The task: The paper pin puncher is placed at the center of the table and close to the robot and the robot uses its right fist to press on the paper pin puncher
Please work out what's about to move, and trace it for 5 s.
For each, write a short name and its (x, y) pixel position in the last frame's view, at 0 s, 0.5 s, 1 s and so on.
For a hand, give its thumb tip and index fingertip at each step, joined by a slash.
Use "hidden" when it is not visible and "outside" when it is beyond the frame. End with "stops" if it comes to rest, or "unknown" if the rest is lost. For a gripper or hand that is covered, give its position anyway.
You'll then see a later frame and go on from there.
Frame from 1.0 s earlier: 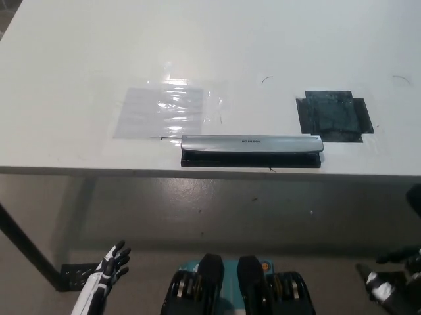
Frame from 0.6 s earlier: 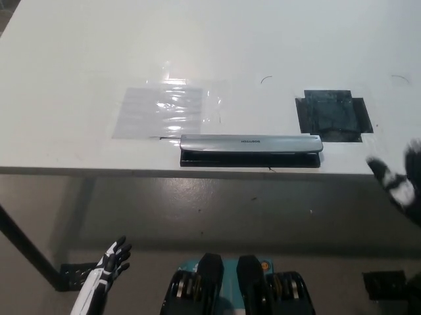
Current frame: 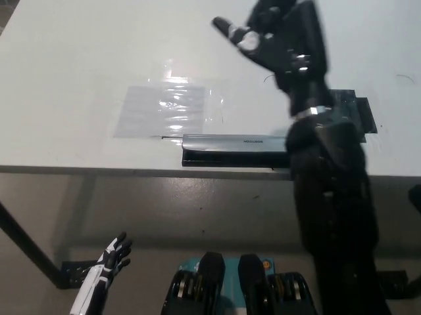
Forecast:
left robot hand: (113, 253)/(124, 234) (115, 252)/(126, 232) (116, 251)/(127, 231) (116, 251)/(127, 230) (116, 251)/(127, 230) (116, 251)/(127, 230) (116, 253)/(128, 232) (116, 252)/(128, 232) (116, 242)/(127, 220) stops
right robot hand: (214, 20)/(258, 0) (197, 92)/(214, 81) (205, 121)/(223, 117) (206, 117)/(222, 111) (207, 120)/(224, 115) (211, 119)/(229, 115) (249, 101)/(282, 103) (322, 128)/(359, 123) (349, 279)/(384, 259) (312, 305)/(345, 250) (314, 313)/(346, 252)

